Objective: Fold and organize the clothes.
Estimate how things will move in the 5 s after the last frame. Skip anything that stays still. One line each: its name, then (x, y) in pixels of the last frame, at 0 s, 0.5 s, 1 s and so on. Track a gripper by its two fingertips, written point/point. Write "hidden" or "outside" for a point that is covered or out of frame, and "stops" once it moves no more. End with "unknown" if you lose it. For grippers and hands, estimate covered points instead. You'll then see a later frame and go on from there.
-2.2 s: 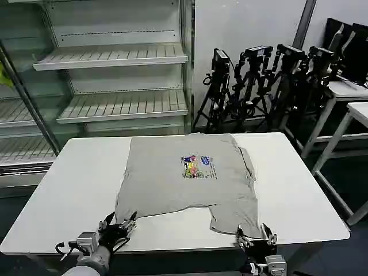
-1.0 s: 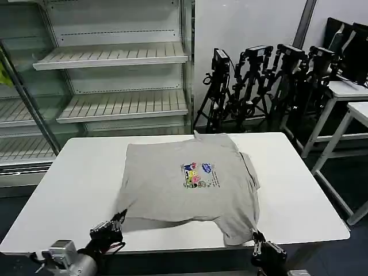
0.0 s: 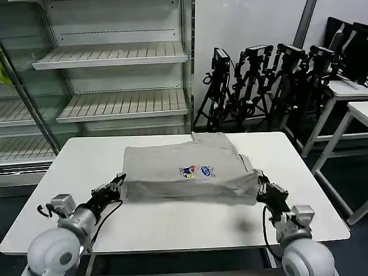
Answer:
gray printed T-shirt: (192, 171) (189, 168) (189, 168) (189, 168) (190, 169) (191, 170) (194, 182) (198, 196) stops
robot's left gripper: (123, 175)/(123, 175) (127, 168)/(128, 168) (120, 175)/(138, 173) (119, 188)/(137, 186) (127, 191)/(128, 191) (128, 193)/(128, 193) (128, 204)/(128, 204) (117, 225)/(137, 223) (111, 225)/(132, 224) (113, 193)/(133, 191) (128, 164)/(146, 162)
robot's right gripper: (258, 167)/(258, 167) (236, 158)/(255, 156) (233, 162)/(251, 159) (235, 181)/(253, 178) (241, 186)/(241, 186) (244, 191)/(244, 191) (249, 203)/(249, 203) (249, 216)/(271, 212) (256, 195)/(279, 192) (250, 164)/(270, 162) (239, 145)/(257, 143)

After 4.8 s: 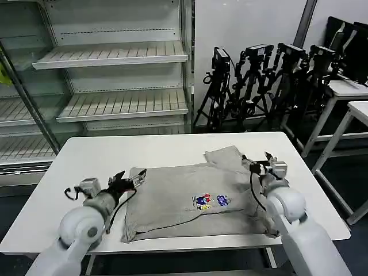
gray printed T-shirt: (200, 198) (200, 198) (200, 198) (200, 198) (200, 196) (200, 195) (200, 195) (200, 200) (201, 207) stops
robot's left gripper: (124, 173)/(142, 171) (128, 161)/(146, 160) (128, 166)/(145, 164) (139, 170)/(139, 170) (143, 172)/(144, 172) (141, 165)/(141, 165) (135, 163)/(136, 163) (133, 171)/(133, 171) (130, 188)/(131, 188) (123, 197)/(141, 196) (119, 196)/(138, 193)
robot's right gripper: (243, 150)/(262, 148) (234, 143)/(251, 140) (233, 148)/(249, 146) (239, 153)/(239, 153) (235, 156)/(235, 156) (238, 144)/(238, 144) (246, 139)/(246, 139) (256, 153)/(256, 153) (262, 176)/(262, 176) (251, 188)/(271, 185) (259, 185)/(281, 184)

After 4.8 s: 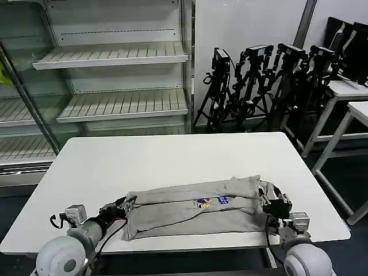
gray printed T-shirt: (201, 209) (201, 209) (201, 209) (201, 209) (201, 209) (201, 209) (201, 209) (201, 209) (201, 209) (201, 209) (188, 208)
robot's left gripper: (121, 197)/(140, 196) (118, 204)/(136, 199) (123, 208)/(140, 201) (137, 206)/(138, 205) (139, 206)/(139, 206) (135, 204)/(141, 201) (134, 206)/(149, 197) (139, 200)/(147, 195) (143, 199)/(144, 198) (141, 196)/(142, 196) (135, 196)/(135, 196)
robot's right gripper: (256, 185)/(277, 184) (265, 188)/(288, 187) (269, 191)/(293, 191) (271, 193)/(295, 194) (273, 194)/(298, 195) (274, 194)/(299, 196) stops

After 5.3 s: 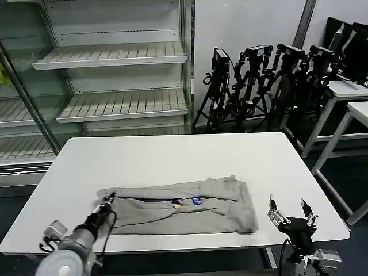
gray printed T-shirt: (178, 208) (162, 206) (177, 205) (191, 204) (196, 205) stops
robot's left gripper: (119, 194)/(120, 193) (95, 185)/(95, 184) (135, 181)/(135, 180) (182, 178)/(182, 177) (205, 186)/(211, 171) (213, 184)/(221, 171) (175, 185)/(186, 175) (148, 200)/(161, 192) (159, 203)/(171, 195) (171, 199)/(172, 198) (174, 199)/(174, 199)
robot's right gripper: (274, 194)/(299, 197) (272, 195)/(298, 198) (271, 199)/(296, 202) (273, 198)/(297, 201) (273, 198)/(297, 201) (274, 198)/(298, 201) (270, 199)/(294, 201) stops

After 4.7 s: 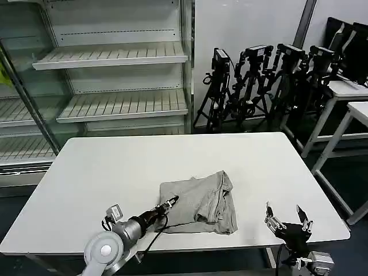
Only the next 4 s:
gray printed T-shirt: (197, 205) (195, 206) (137, 206) (136, 200) (146, 194) (195, 192) (199, 192) (204, 193) (208, 193)
robot's left gripper: (172, 199)/(173, 199) (172, 197)/(173, 197) (131, 196)/(131, 195) (81, 179)/(81, 178) (153, 181)/(154, 180) (216, 177)/(231, 171) (221, 163)/(239, 162) (191, 158)/(210, 159) (133, 169)/(157, 170)
robot's right gripper: (270, 201)/(295, 203) (270, 200)/(295, 202) (266, 197)/(290, 199) (259, 192)/(282, 193) (259, 196)/(283, 197) (261, 199)/(285, 200) (262, 197)/(286, 198) (261, 191)/(286, 191) (263, 185)/(290, 184)

